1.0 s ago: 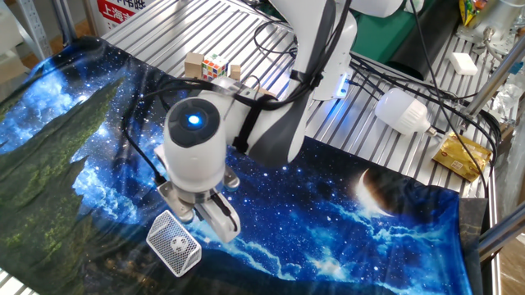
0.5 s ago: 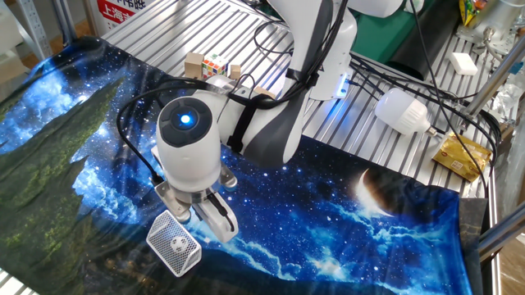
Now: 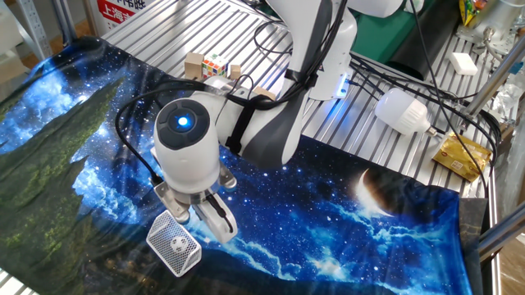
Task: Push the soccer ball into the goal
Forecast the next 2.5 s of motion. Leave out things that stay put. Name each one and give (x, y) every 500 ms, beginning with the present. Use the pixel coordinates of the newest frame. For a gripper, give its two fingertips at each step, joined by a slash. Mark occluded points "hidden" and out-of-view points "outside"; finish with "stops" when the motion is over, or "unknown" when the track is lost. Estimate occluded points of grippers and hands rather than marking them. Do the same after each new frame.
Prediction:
gripper: (202, 216)/(202, 216) (202, 216)/(202, 216) (202, 216)/(202, 216) (202, 216)/(202, 216) (224, 212)/(224, 212) (246, 203)/(246, 203)

